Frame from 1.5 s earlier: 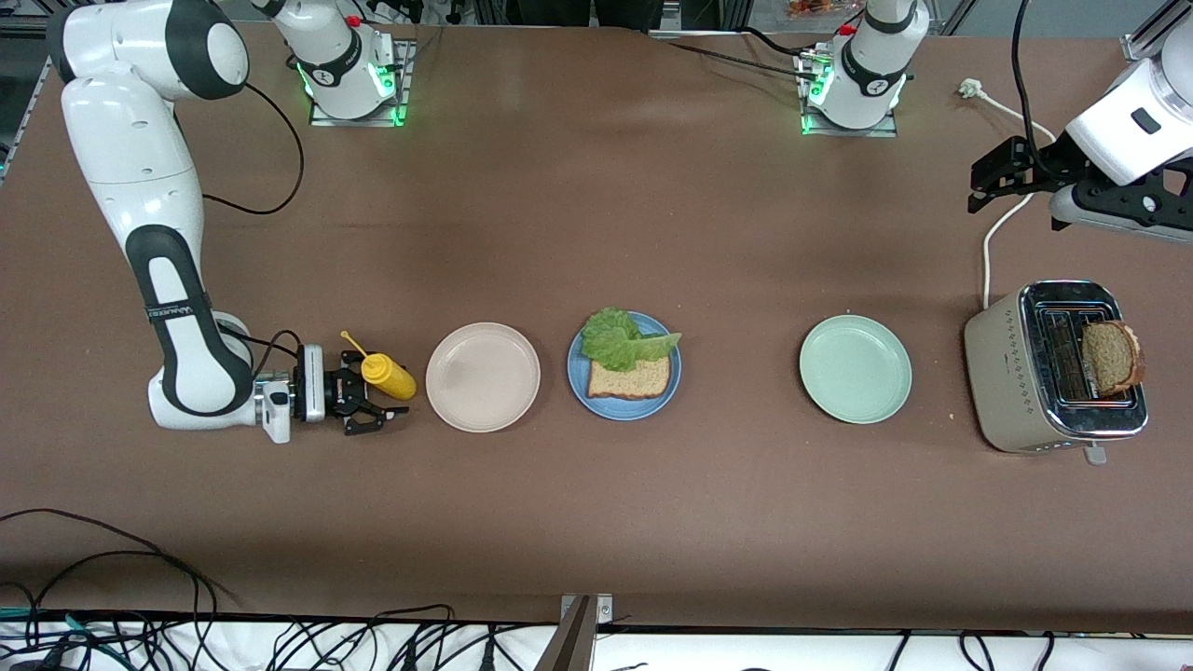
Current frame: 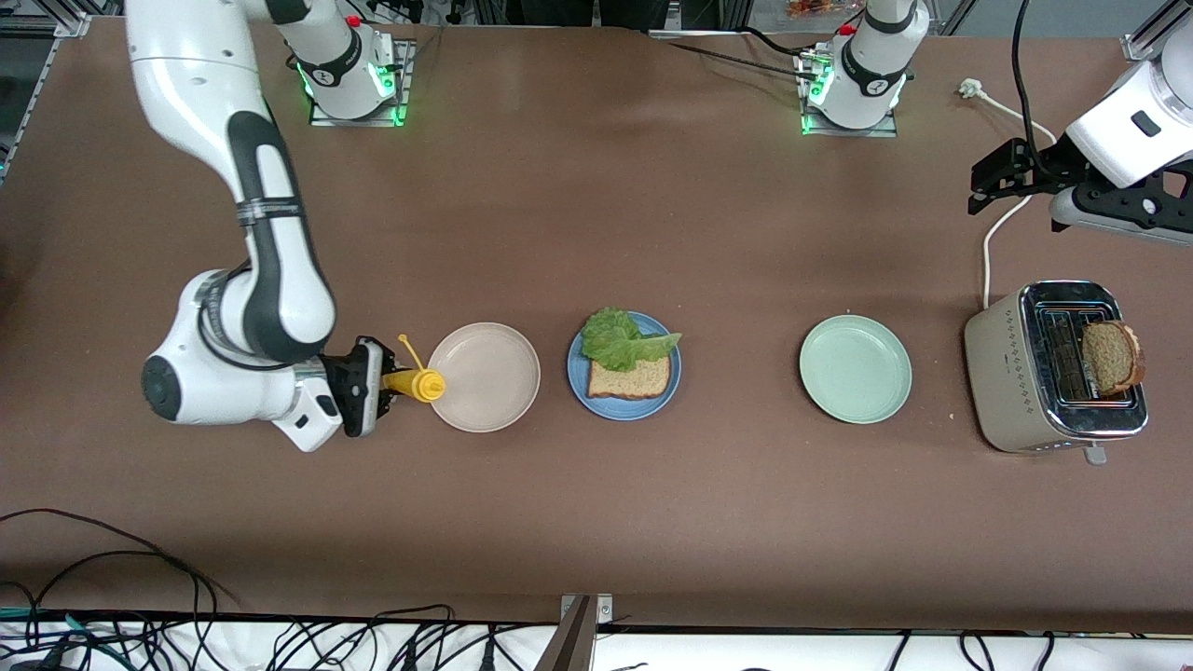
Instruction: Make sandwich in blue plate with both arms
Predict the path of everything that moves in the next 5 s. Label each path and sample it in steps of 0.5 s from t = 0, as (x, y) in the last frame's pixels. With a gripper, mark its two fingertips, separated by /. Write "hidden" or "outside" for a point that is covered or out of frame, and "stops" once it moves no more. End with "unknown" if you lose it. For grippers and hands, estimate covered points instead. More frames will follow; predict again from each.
yellow mustard bottle: (414, 384) (482, 361) (531, 343) (542, 336) (548, 332) (542, 341) (532, 356) (525, 360) (513, 359) (496, 362) (432, 373)
robot's right gripper: (402, 389)/(404, 372) (437, 364)/(442, 347) (475, 335)/(481, 319) (507, 321)/(513, 307) (506, 333)/(511, 319) (503, 339)/(508, 325) (488, 358)/(492, 344) (482, 370)/(486, 355) (466, 360)/(473, 344) (447, 359)/(454, 342) (402, 372)/(407, 354)

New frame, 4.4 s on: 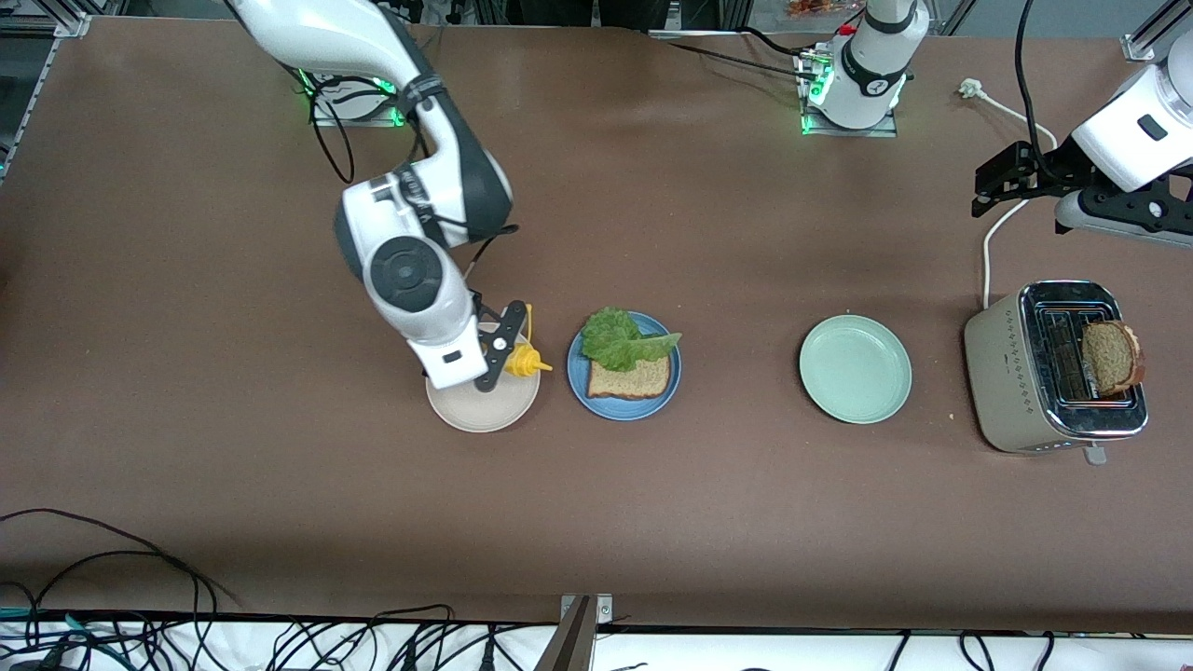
yellow mustard bottle: (516, 358) (446, 373) (401, 373) (382, 377) stops
robot's right gripper: (455, 356)/(463, 340) (408, 371)/(414, 353) (385, 378)/(387, 360) (384, 383)/(384, 365) (394, 384)/(392, 367) (396, 389)/(393, 374) (407, 394)/(404, 378) (404, 396)/(401, 380) (403, 408)/(396, 369) (384, 421)/(376, 373) (347, 417)/(338, 371)

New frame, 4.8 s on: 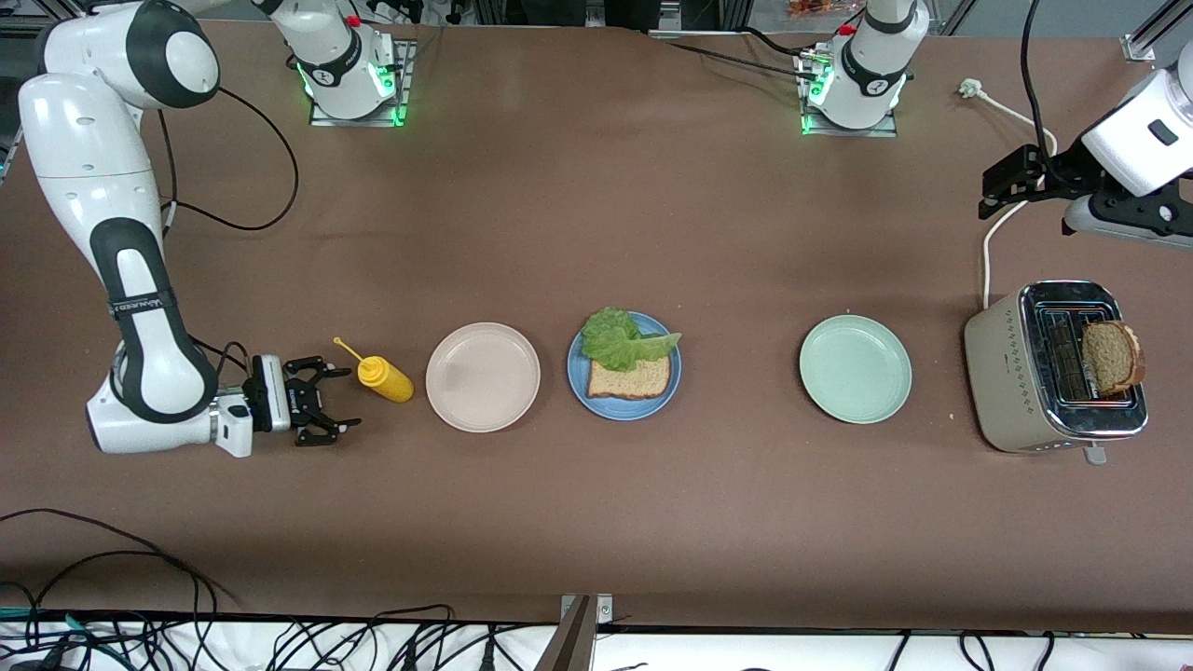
toasted bread slice: (1111, 358) (1111, 358) (1111, 358) (1111, 358) (1111, 358) (1111, 358) (1111, 358) (1112, 357) (1118, 347) (1080, 320) (984, 297)
robot's left gripper: (984, 212)/(1060, 226) (1036, 239)/(1108, 244) (1106, 282)/(1177, 289) (1139, 308)/outside (1124, 328)/(1191, 333) (1111, 350)/(1174, 353) (1100, 360)/(1129, 360) (1111, 361)/(1120, 361) (1132, 349)/(1139, 349) (1120, 314)/(1128, 315) (1014, 290)/(1021, 293)
robot's right gripper: (358, 418)/(348, 372) (329, 425)/(321, 377) (283, 422)/(283, 367) (240, 407)/(253, 350) (192, 388)/(230, 337) (172, 339)/(232, 304) (134, 275)/(204, 254) (104, 257)/(178, 239) (79, 258)/(159, 246) (83, 258)/(161, 257) (83, 268)/(161, 273)

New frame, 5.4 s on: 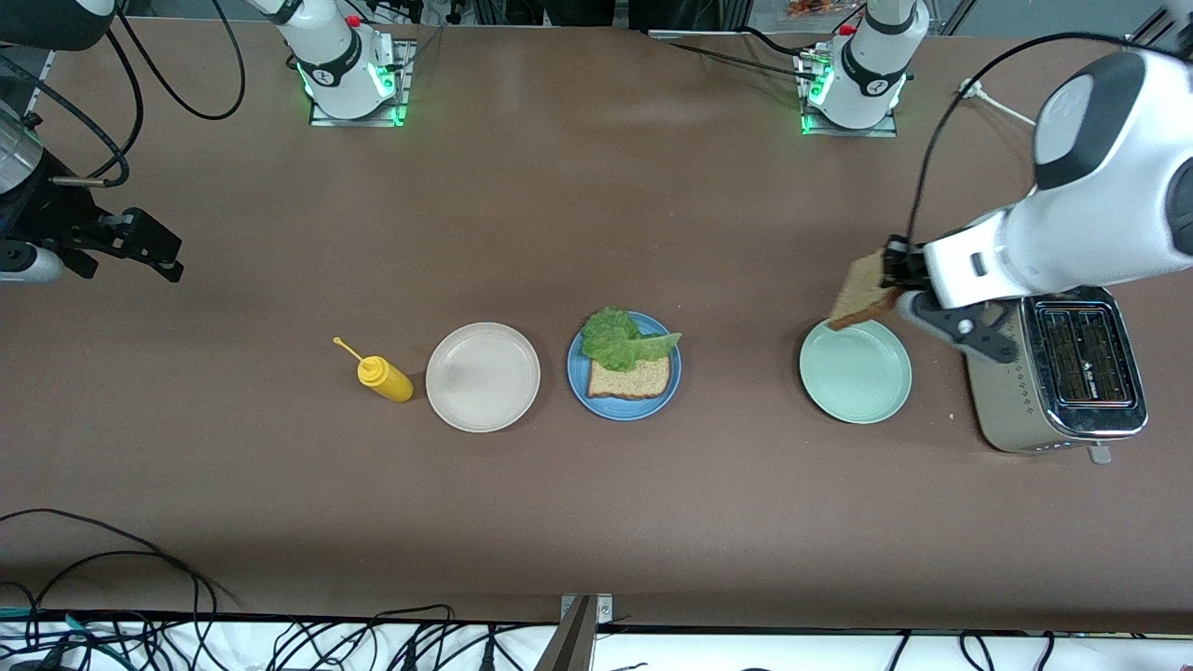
toasted bread slice: (865, 291) (752, 293) (668, 324) (628, 341) (627, 346) (632, 348) stops
robot's left gripper: (891, 281)/(897, 284) (772, 293)/(776, 296) (672, 329)/(676, 332) (649, 346)/(651, 349) (650, 352)/(652, 354) (652, 352)/(656, 358) (663, 354)/(678, 376) (708, 361)/(733, 391) (781, 321)/(819, 360) (889, 262)/(944, 304) (966, 245)/(1037, 278)

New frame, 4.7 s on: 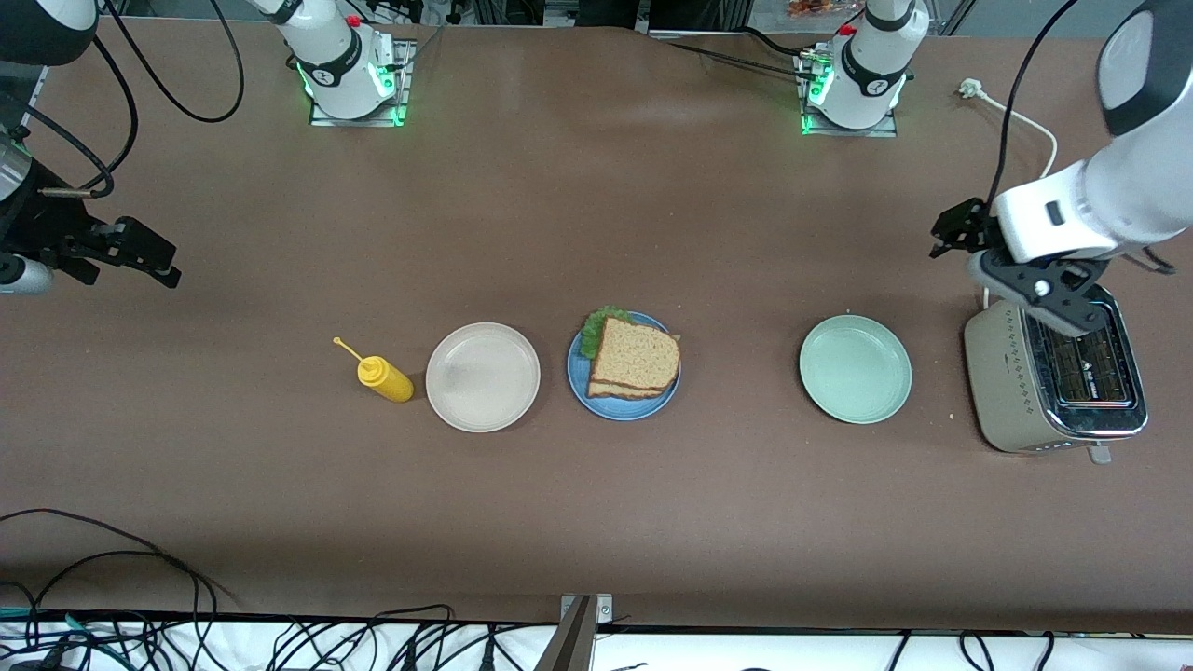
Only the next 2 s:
robot's left gripper: (934, 252)/(996, 290) (973, 232)/(1051, 253) (966, 204)/(1040, 221) (961, 198)/(1036, 211) (963, 194)/(1038, 207)

